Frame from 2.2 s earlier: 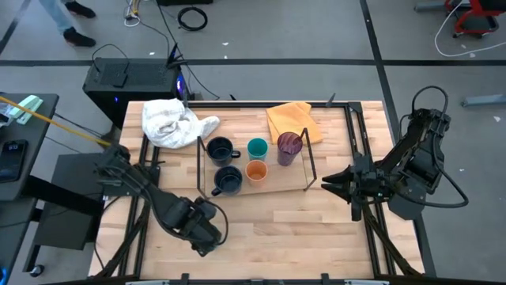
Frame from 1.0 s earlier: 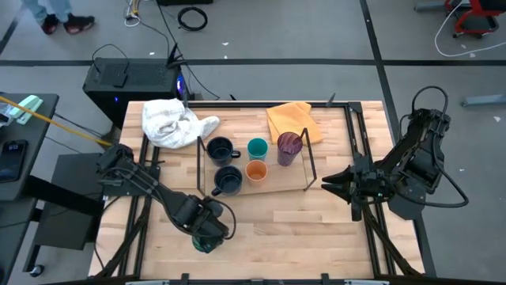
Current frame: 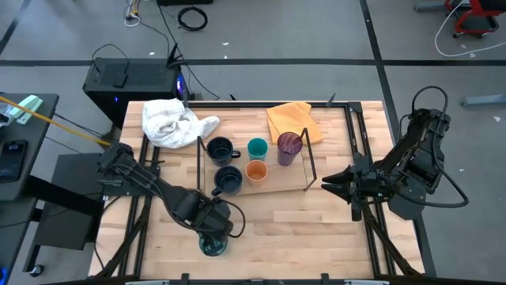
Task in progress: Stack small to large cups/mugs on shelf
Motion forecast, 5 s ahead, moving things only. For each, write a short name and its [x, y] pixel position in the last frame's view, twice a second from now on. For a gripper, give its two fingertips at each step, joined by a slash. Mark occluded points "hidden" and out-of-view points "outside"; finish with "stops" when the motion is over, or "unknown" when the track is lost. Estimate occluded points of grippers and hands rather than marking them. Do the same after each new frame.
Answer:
tall translucent teal tumbler: [213, 241] [225, 228] [253, 207] [271, 193] [275, 189] [273, 190] [272, 191] [270, 192] [268, 192] stops
robot's left gripper: [211, 230]/[211, 231] [220, 211]/[220, 212] [248, 182]/[249, 183] [258, 180]/[258, 180] [266, 174]/[266, 175] [264, 174]/[264, 174] stops
robot's right gripper: [321, 186]/[322, 180] [321, 186]/[322, 180] [323, 188]/[324, 182] [326, 192]/[326, 186] [324, 195]/[324, 189] [306, 202]/[308, 192] [296, 202]/[303, 186] [283, 207]/[291, 190] [279, 200]/[287, 183] [270, 203]/[278, 186] [270, 204]/[277, 186]

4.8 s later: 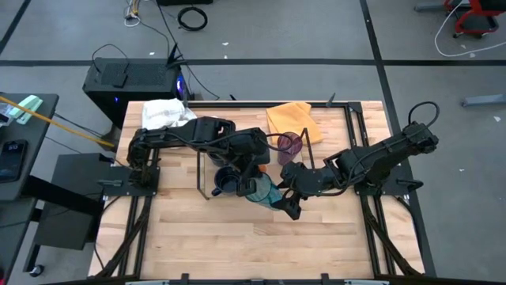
tall translucent teal tumbler: [265, 192] [264, 192] [263, 192] [262, 191] [262, 191] [262, 191] [262, 191] [262, 191] [265, 190] [275, 196] [287, 183]
robot's left gripper: [262, 175]/[262, 176] [262, 175]/[262, 176] [262, 175]/[262, 176] [262, 175]/[262, 175] [261, 174]/[261, 175] [261, 174]/[261, 175] [262, 174]/[262, 175] [262, 174]/[262, 175] [264, 174]/[264, 175] [275, 179]/[275, 180] [286, 165]/[286, 165]
robot's right gripper: [270, 204]/[277, 186] [269, 204]/[277, 186] [264, 204]/[274, 188] [263, 202]/[273, 186] [263, 202]/[273, 186] [263, 202]/[273, 186] [262, 203]/[273, 188] [261, 202]/[272, 187] [275, 193]/[284, 179] [307, 196]/[315, 183] [314, 195]/[320, 181]

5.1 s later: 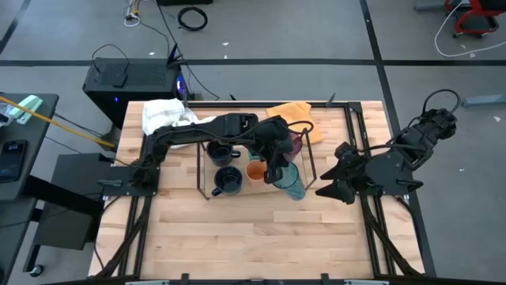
tall translucent teal tumbler: [289, 180] [285, 172] stops
robot's left gripper: [287, 164]/[287, 165] [284, 159]/[284, 159] [281, 155]/[281, 155] [281, 155]/[281, 156] [280, 155]/[280, 156] [280, 156]/[280, 156] [279, 159]/[279, 160] [278, 156]/[279, 158] stops

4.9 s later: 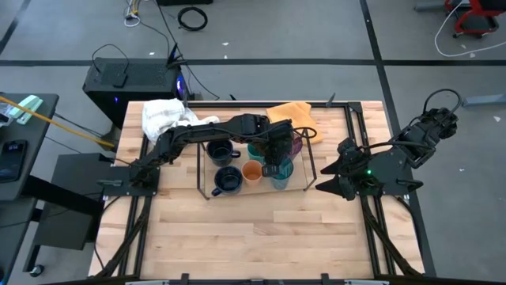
robot's left gripper: [278, 153]/[278, 161] [278, 153]/[278, 162] [278, 149]/[278, 158] [277, 142]/[278, 152] [284, 130]/[285, 142] [266, 132]/[266, 145] [249, 152]/[249, 154] [234, 150]/[234, 151] [239, 137]/[239, 138] [243, 130]/[243, 130] [230, 127]/[230, 127]
robot's right gripper: [315, 187]/[321, 173] [315, 187]/[321, 173] [315, 187]/[321, 173] [315, 187]/[321, 173] [315, 186]/[319, 172] [315, 181]/[311, 166] [319, 176]/[318, 175] [354, 158]/[354, 158] [406, 181]/[406, 181] [335, 235]/[335, 235] [287, 175]/[287, 175]

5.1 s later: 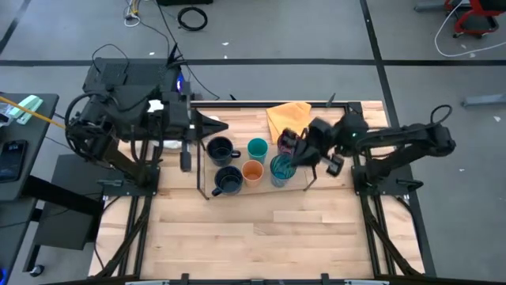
robot's left gripper: [228, 125]/[228, 126] [221, 117]/[221, 118] [222, 108]/[222, 109] [222, 103]/[222, 104] [222, 95]/[222, 96] [222, 93]/[223, 93] [223, 93]/[223, 93] [223, 93]/[223, 94] [175, 98]/[175, 98] [140, 101]/[140, 101] [128, 122]/[128, 122]
robot's right gripper: [288, 164]/[288, 164] [325, 138]/[325, 138] [349, 142]/[349, 142] [328, 141]/[328, 141] [331, 138]/[331, 138] [328, 147]/[328, 147] [319, 157]/[319, 157] [317, 161]/[317, 161] [321, 157]/[320, 156] [327, 151]/[327, 151] [330, 150]/[329, 149]

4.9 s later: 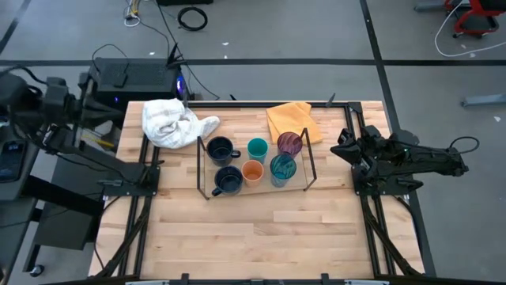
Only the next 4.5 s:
robot's left gripper: [126, 115]/[126, 115] [136, 141]/[136, 141] [160, 157]/[160, 157] [180, 167]/[180, 167] [187, 173]/[187, 173] [194, 178]/[194, 178] [195, 173]/[195, 173] [195, 168]/[195, 168] stops
robot's right gripper: [330, 150]/[329, 149] [330, 150]/[329, 149] [330, 150]/[329, 149] [329, 150]/[329, 149] [330, 150]/[329, 149] [329, 150]/[329, 149] [329, 150]/[329, 149] [329, 150]/[329, 149] [329, 149]/[329, 149] [314, 160]/[314, 159]

